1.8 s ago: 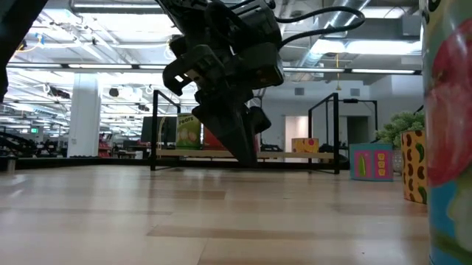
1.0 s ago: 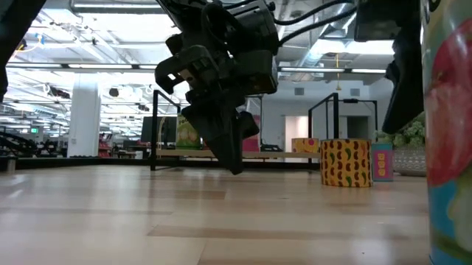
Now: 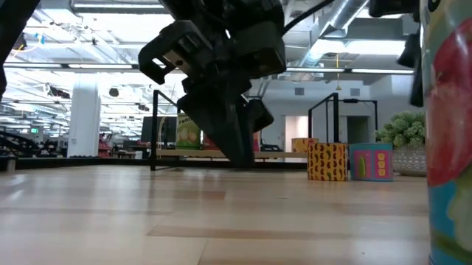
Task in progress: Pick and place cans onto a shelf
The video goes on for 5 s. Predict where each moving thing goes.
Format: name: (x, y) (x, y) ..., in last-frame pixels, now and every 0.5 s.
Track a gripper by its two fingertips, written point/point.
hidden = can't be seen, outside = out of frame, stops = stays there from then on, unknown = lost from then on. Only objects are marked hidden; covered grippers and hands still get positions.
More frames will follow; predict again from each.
blue tomato can: (456, 136) (456, 136) (456, 136) (456, 136) (456, 136) (395, 137) (335, 138) (323, 138) (278, 145) stops
robot's left gripper: (250, 166)/(243, 162) (262, 160)/(254, 159) (159, 141)/(149, 140) (166, 129)/(158, 128) (171, 126)/(164, 125) (160, 131)/(154, 130) (160, 130)/(154, 129) (159, 129)/(152, 127) (167, 128)/(161, 127) (163, 131)/(157, 132) (122, 148)/(115, 148)
robot's right gripper: (470, 94)/(457, 102) outside outside outside outside outside outside (352, 117)/(350, 116) (340, 115)/(338, 113) (366, 89)/(365, 87) (345, 67)/(346, 66)

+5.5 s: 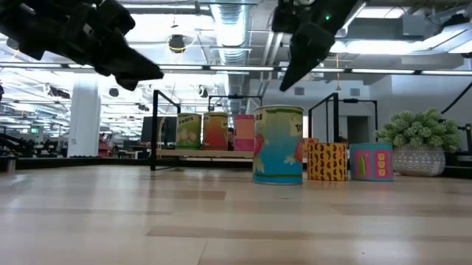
blue tomato can: (278, 145) (278, 145) (278, 145) (278, 145) (278, 145) (278, 145) (274, 144) (261, 140) (237, 124) (214, 108) (195, 102)
robot's left gripper: (163, 75)/(160, 70) (169, 81)/(166, 76) (165, 90)/(162, 86) (164, 94)/(161, 91) (163, 97)/(160, 93) (162, 100)/(159, 96) (162, 101)/(159, 98) (161, 102)/(158, 99) (161, 102)/(158, 99) (161, 102)/(158, 99) (159, 106)/(156, 103)
robot's right gripper: (282, 90)/(282, 91) (265, 98)/(264, 99) (261, 93)/(260, 95) (267, 99)/(267, 102) (269, 115)/(268, 117) (276, 109)/(275, 113) (277, 122)/(275, 125) (264, 122)/(264, 122) (232, 88)/(233, 88) (220, 83)/(220, 83) (203, 83)/(203, 83)

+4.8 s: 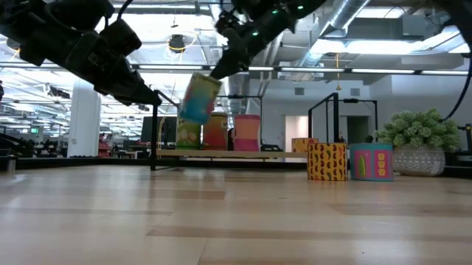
blue tomato can: (200, 99) (193, 113) (199, 124) (206, 127) (209, 128) stops
robot's left gripper: (161, 103)/(158, 100) (159, 106)/(156, 104) (157, 108)/(154, 106) (157, 108)/(154, 106) (157, 108)/(154, 106) (157, 109)/(154, 106) (153, 115)/(150, 113) (151, 118)/(148, 115) stops
robot's right gripper: (207, 78)/(207, 78) (196, 96)/(196, 96) (204, 101)/(204, 101) (210, 105)/(210, 105) (210, 105)/(211, 106) (209, 102)/(210, 103) (200, 80)/(200, 80) (207, 101)/(208, 101) stops

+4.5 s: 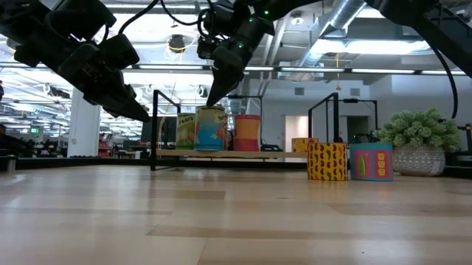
robot's left gripper: (149, 120)/(146, 118) (149, 120)/(146, 117) (149, 121)/(146, 118) (164, 105)/(165, 103) (182, 95)/(185, 95) (195, 117)/(198, 119) (195, 105)/(199, 107) (205, 114)/(208, 116) (206, 118)/(209, 122) (209, 115)/(213, 118) (213, 110)/(217, 113)
robot's right gripper: (208, 104)/(208, 104) (206, 103)/(206, 103) (212, 96)/(212, 97) (286, 81)/(286, 82) (296, 48)/(296, 49) (314, 12)/(313, 14) (320, 3)/(319, 4) stops

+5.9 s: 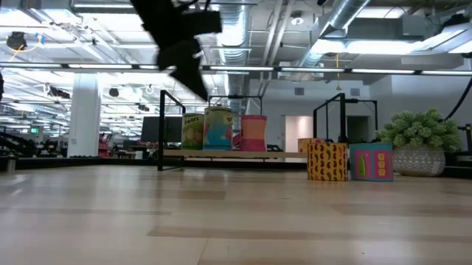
orange bean-patterned can: (327, 162) (327, 162) (327, 162) (327, 162) (326, 161) (309, 159) (273, 159) (236, 158) (213, 158) (208, 158) (207, 157)
robot's left gripper: (209, 98)/(209, 101) (158, 136)/(156, 140) (158, 130)/(158, 132) (155, 132)/(154, 133) (154, 132)/(154, 134) (154, 132)/(154, 133) (155, 131)/(155, 132) (197, 131)/(197, 131) (211, 165)/(210, 166) (191, 162)/(191, 167) (189, 151)/(191, 157)
robot's right gripper: (320, 3)/(319, 4) (346, 71)/(345, 72) (325, 102)/(324, 103) (314, 120)/(313, 120) (315, 149)/(312, 148) (317, 147)/(314, 146) (282, 119)/(278, 120) (269, 116)/(268, 118) (273, 124)/(272, 126) (273, 124)/(272, 126) (269, 122)/(268, 124)

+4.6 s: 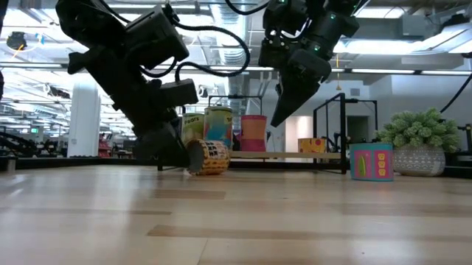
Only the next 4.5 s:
orange bean-patterned can: (207, 158) (206, 157) (206, 157) (206, 157) (202, 156) (204, 153) (204, 152) (204, 151) (220, 130) (247, 95)
robot's left gripper: (187, 161)/(188, 166) (189, 154)/(190, 159) (178, 156)/(179, 161) (179, 153)/(180, 158) (181, 151)/(182, 157) (186, 149)/(188, 154) (188, 150)/(189, 155) (185, 152)/(186, 157) (178, 154)/(178, 159) (178, 133)/(179, 138)
robot's right gripper: (274, 124)/(272, 126) (260, 122)/(260, 124) (237, 144)/(240, 145) (228, 139)/(231, 140) (218, 145)/(221, 146) (212, 142)/(215, 144) (210, 141)/(212, 143) (211, 142)/(211, 142) (222, 130)/(222, 131) (256, 87)/(256, 87)

